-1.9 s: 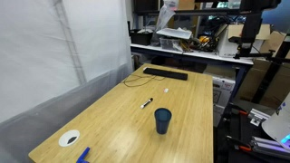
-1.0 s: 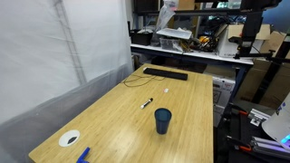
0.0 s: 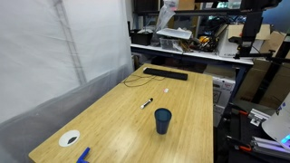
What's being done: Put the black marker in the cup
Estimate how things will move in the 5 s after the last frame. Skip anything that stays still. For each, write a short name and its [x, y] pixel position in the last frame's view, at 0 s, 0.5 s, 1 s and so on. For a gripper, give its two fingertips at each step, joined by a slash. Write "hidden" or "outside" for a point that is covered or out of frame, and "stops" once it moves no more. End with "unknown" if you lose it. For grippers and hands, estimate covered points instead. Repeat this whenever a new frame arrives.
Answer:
gripper: [244, 50]/[242, 55] [241, 52]/[242, 57] [215, 53]/[223, 60] [194, 46]/[206, 53] [191, 47]/[204, 53] [177, 59]/[190, 65] [160, 76]/[175, 82] [156, 77]/[171, 82] [156, 76]/[170, 81] [155, 77]/[169, 82] [148, 75]/[160, 79]

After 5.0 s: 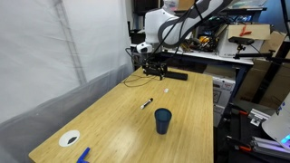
black marker: [147, 103] [147, 103] [147, 103] [147, 103] [147, 103] [147, 103] [147, 103] [147, 103] [146, 103] [144, 102] [147, 97]
gripper: [148, 75]/[160, 79] [143, 83]/[155, 87] [144, 89]/[155, 93] [143, 92]/[153, 96] [143, 92]/[154, 97] [145, 93]/[155, 98] [144, 97]/[154, 102] [146, 97]/[156, 102] [146, 98]/[153, 102] [148, 99]/[150, 100] [145, 92]/[146, 93]

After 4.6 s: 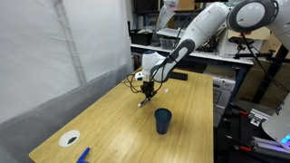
black marker: [144, 102] [147, 96] [151, 90] [154, 84] [157, 84] [159, 87] [160, 88] [160, 88] [163, 89] [165, 91] [166, 97]
gripper: [147, 99]/[149, 100] [145, 90]/[147, 92] [152, 84]/[154, 85] [158, 77]/[160, 78] [160, 77]/[162, 78] [160, 80]/[163, 80] [161, 80]/[164, 81] [161, 80]/[164, 81] [162, 80]/[165, 81] [167, 78]/[170, 79] [166, 87]/[169, 88]

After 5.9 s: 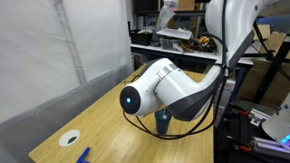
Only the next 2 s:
black marker: [166, 110] [165, 117] [165, 123] stops
gripper: [167, 98]/[170, 99] [165, 98]/[169, 99] [160, 96]/[172, 99] [154, 89]/[170, 94] [151, 77]/[165, 83]

